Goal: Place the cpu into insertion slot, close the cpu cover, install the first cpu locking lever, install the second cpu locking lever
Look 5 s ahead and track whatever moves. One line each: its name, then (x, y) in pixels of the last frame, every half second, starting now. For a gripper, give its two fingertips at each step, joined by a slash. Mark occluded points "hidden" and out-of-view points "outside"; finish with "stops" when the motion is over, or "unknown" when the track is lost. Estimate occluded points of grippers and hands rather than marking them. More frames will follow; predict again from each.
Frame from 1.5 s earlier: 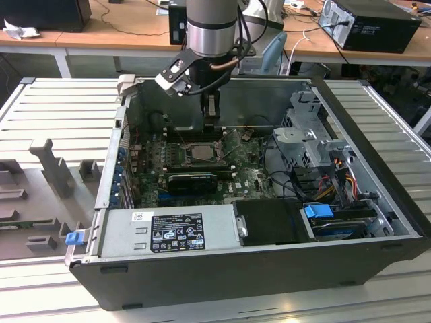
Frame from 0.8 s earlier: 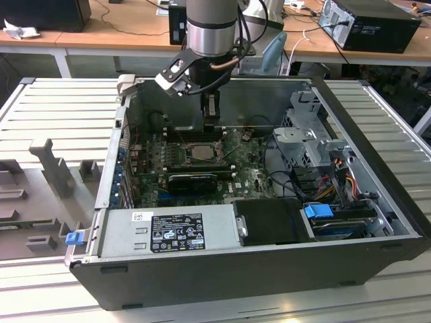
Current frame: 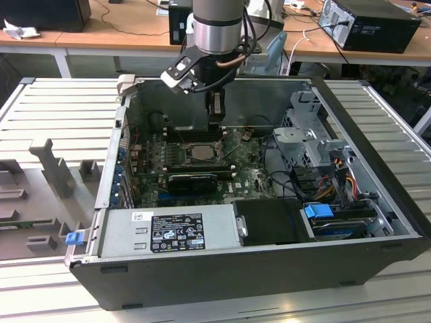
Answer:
gripper: (213, 132)/(212, 132) (217, 132)/(217, 132) (221, 132)/(221, 132) (224, 132)/(224, 132) (226, 132)/(226, 132) (230, 132)/(230, 131) (233, 132)/(233, 131) (236, 132)/(236, 131) (239, 131)/(239, 131) (242, 132)/(242, 132) (246, 134)/(246, 134)

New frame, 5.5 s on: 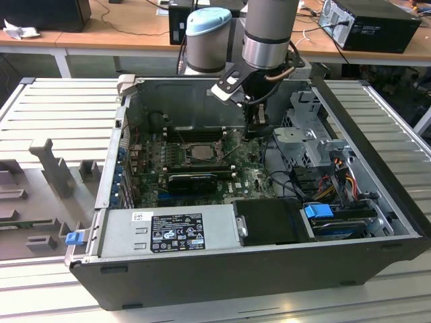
metal CPU socket cover: (229, 143) (226, 143) (224, 142) (223, 142) (222, 141) (222, 141) (221, 141) stops
gripper: (249, 140)/(249, 139) (242, 141)/(242, 140) (237, 141)/(237, 141) (236, 141)/(236, 141) (235, 141)/(235, 141) (235, 141)/(235, 141) (234, 141)/(234, 141) (233, 141)/(233, 141) (232, 141)/(232, 141) stops

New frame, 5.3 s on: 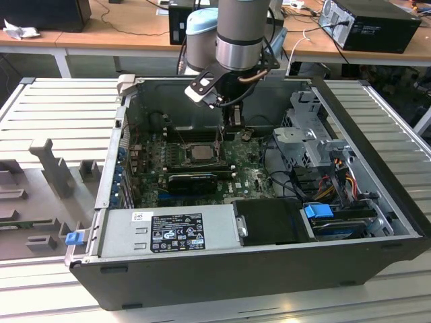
metal CPU socket cover: (218, 141) (217, 141) (209, 147) (203, 152) stops
gripper: (228, 141)/(228, 141) (228, 141)/(228, 141) (227, 141)/(227, 141) (226, 141)/(226, 141) (226, 141)/(226, 141) (225, 141)/(225, 141) (223, 141)/(223, 141) (221, 142)/(221, 142) (219, 146)/(219, 146) (213, 148)/(213, 148) (208, 148)/(208, 148)

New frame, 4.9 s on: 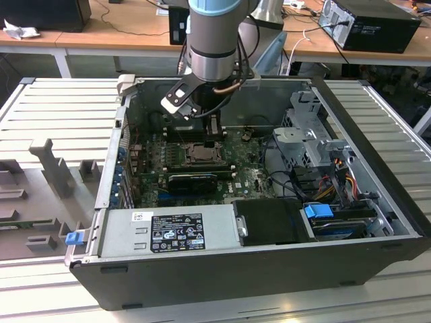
gripper: (208, 148)/(208, 148) (205, 148)/(205, 148) (202, 148)/(202, 148) (202, 148)/(202, 147) (202, 147)/(202, 147) (202, 147)/(202, 146) (202, 144)/(202, 144) (202, 141)/(202, 140) (202, 138)/(202, 137) stops

